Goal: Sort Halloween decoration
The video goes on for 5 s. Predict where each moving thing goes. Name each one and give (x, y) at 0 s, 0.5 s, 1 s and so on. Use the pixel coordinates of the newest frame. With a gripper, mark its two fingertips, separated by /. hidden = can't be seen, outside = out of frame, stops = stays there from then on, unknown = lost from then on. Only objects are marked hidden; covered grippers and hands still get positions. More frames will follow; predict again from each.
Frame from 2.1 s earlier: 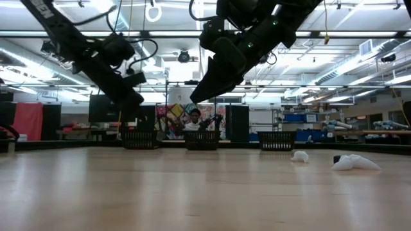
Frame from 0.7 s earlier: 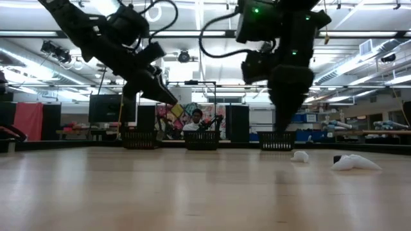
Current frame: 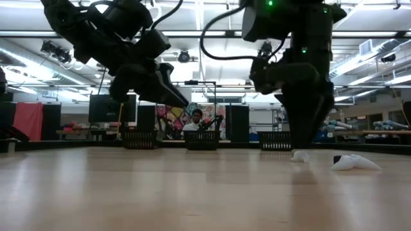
small white ghost figure: (300, 157) (301, 157) (303, 157) (302, 151) (291, 137) (279, 123) hidden hidden hidden hidden hidden
robot's left gripper: (186, 104)/(184, 106) (188, 104)/(186, 105) (187, 105)/(185, 107) (185, 108)/(183, 109) (181, 129)/(179, 130) (178, 132)/(175, 132) (175, 132)/(173, 133) (174, 133)/(172, 134) (175, 132)/(172, 134) (180, 128)/(177, 130) (184, 125)/(181, 127)
robot's right gripper: (297, 146)/(305, 146) (298, 162)/(306, 161) (302, 161)/(305, 160) (298, 150)/(299, 149) (276, 119)/(277, 119) (273, 120)/(275, 120) (275, 139)/(278, 139) (270, 126)/(275, 127) (260, 100)/(261, 104) (300, 107)/(285, 111) (344, 153)/(318, 148)

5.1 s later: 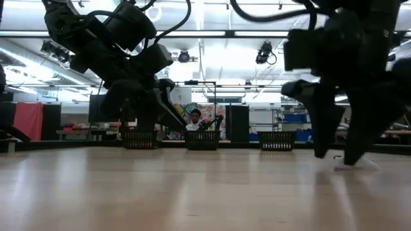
small white ghost figure: (344, 164) (340, 163) (336, 165) (331, 166) (330, 167) (329, 167) (325, 166) (324, 166) hidden hidden hidden
small black decoration: (345, 160) (344, 159) (338, 160) (332, 160) stops
robot's left gripper: (184, 125)/(181, 127) (183, 125)/(181, 127) (183, 126)/(180, 128) (175, 124)/(170, 124) (179, 126)/(175, 126) (179, 126)/(175, 126) (178, 128)/(173, 129) (176, 130)/(171, 131) (174, 132)/(170, 132) stops
robot's right gripper: (349, 161)/(322, 155) (361, 175)/(337, 168) (348, 170)/(341, 168) (347, 160)/(339, 158) (355, 148)/(333, 144) (346, 166)/(332, 165) (317, 178)/(306, 175) (319, 182)/(313, 180) (297, 166)/(291, 162) (265, 140)/(262, 136) (262, 125)/(260, 122)

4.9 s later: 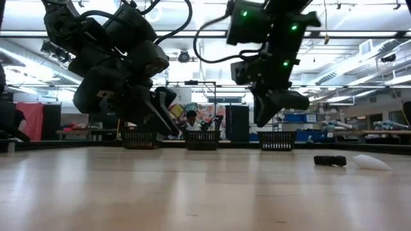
robot's left gripper: (174, 133)/(169, 133) (174, 133)/(169, 133) (174, 133)/(169, 133) (174, 133)/(169, 133) (173, 134)/(168, 134) (169, 137)/(165, 138) (170, 137)/(165, 137) (180, 126)/(176, 126) (186, 124)/(182, 124) stops
robot's right gripper: (261, 126)/(258, 123) (268, 124)/(266, 121) (275, 130)/(274, 128) (277, 132)/(277, 129) (247, 101)/(248, 102) (297, 136)/(299, 139) (400, 103)/(382, 111) outside outside outside outside

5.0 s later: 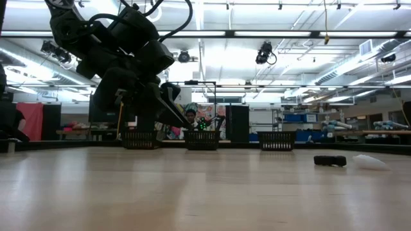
small orange pumpkin: hidden hidden hidden hidden (382, 131) (276, 130) (214, 123) (176, 104) (150, 95) (137, 108) (141, 114)
robot's left gripper: (185, 124)/(181, 125) (183, 127)/(179, 128) (183, 127)/(179, 128) (183, 128)/(179, 128) (175, 126)/(171, 127) (158, 131)/(153, 132) (130, 143)/(126, 145) (122, 130)/(117, 131) (107, 114)/(104, 114) (96, 119)/(93, 119) (94, 119)/(90, 119)
robot's right gripper: outside outside outside outside (390, 139)/(371, 130) (281, 138)/(273, 131) (216, 132)/(211, 126) (179, 108)/(177, 102) (145, 98)/(146, 93) (132, 109)/(135, 107) (138, 111)/(143, 111)

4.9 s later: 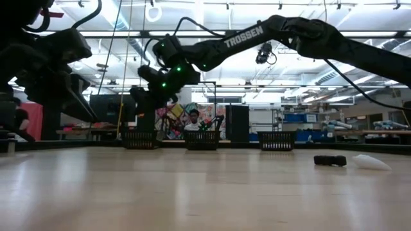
small black decoration: (330, 160) (330, 160) (330, 160) (330, 160) (330, 160) (330, 160) (330, 160) (330, 160) (329, 160) (332, 160) (286, 144)
robot's right gripper: (137, 111)/(141, 111) (140, 111)/(145, 112) (139, 115)/(145, 116) (137, 95)/(143, 95) (176, 102)/(178, 101) (233, 97)/(228, 98) (315, 137)/(304, 134) (347, 151)/(343, 149) (335, 158)/(333, 156) (336, 166)/(335, 165) (286, 143)/(285, 143)

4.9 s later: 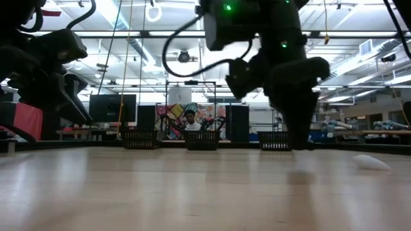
small black decoration: (300, 146) (231, 136) (199, 127) (200, 125) hidden hidden hidden hidden hidden hidden hidden
robot's left gripper: (88, 121)/(84, 121) (88, 121)/(84, 121) (89, 120)/(85, 120) (91, 119)/(87, 119) (100, 112)/(97, 113) (111, 95)/(108, 96) (121, 78)/(117, 79) (126, 80)/(123, 82) stops
robot's right gripper: (303, 147)/(302, 147) (222, 137)/(223, 137) (192, 124)/(193, 124) (198, 123)/(200, 123) (202, 118)/(206, 118) (222, 113)/(222, 115) (325, 119)/(314, 120) (358, 125)/(344, 125) (347, 144)/(341, 138) (345, 148)/(340, 143) (357, 166)/(345, 159)

